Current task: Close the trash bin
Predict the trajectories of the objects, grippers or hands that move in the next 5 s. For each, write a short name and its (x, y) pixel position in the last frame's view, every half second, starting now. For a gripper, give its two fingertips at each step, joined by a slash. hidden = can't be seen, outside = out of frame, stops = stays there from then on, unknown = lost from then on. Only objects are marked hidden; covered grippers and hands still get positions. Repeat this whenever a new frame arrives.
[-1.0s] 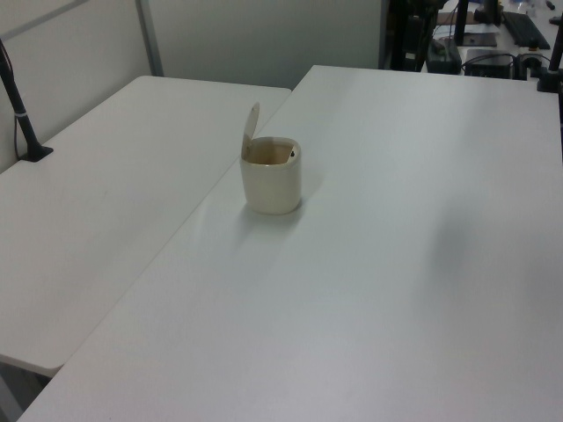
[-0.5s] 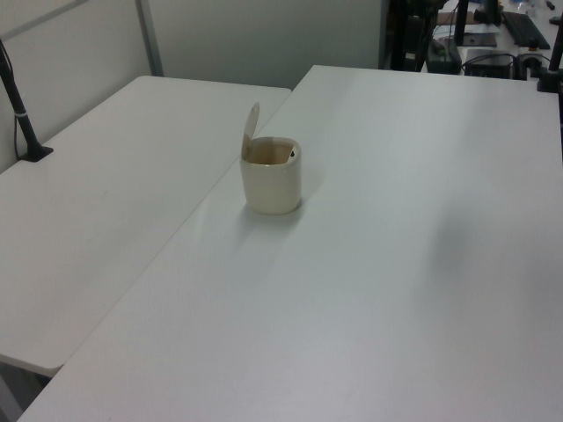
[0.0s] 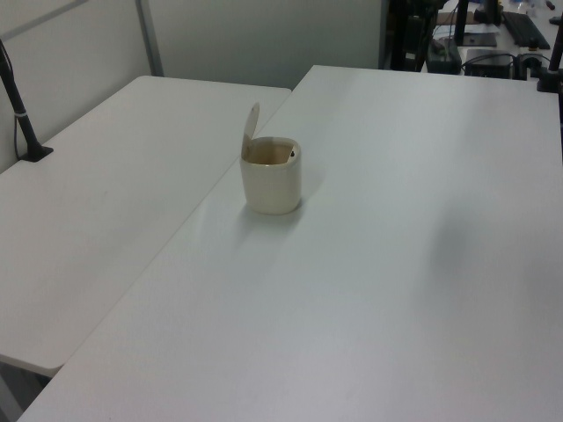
cream hinged bin lid: (251, 130) (251, 130) (251, 130) (251, 130) (251, 130) (251, 130) (251, 130) (255, 132) (262, 140) (269, 150) (272, 151)
gripper: (421, 55)/(409, 71) (416, 56)/(410, 72) (359, 61)/(354, 69) (295, 72)/(295, 72) (257, 82)/(257, 82) (244, 97)/(244, 97) (245, 108)/(245, 108) (258, 106)/(258, 106) (271, 124)/(271, 124) (281, 148)/(281, 148) (284, 151)/(283, 151)

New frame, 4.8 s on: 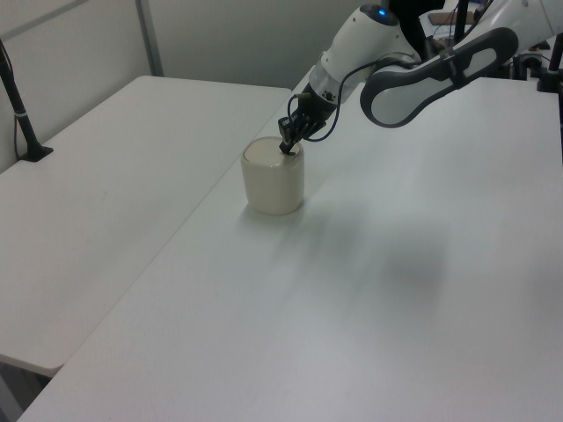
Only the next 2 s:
gripper: (283, 151)/(283, 151) (287, 149)/(287, 149) (345, 95)/(336, 97) (433, 56)/(413, 68) (443, 44)/(435, 57)

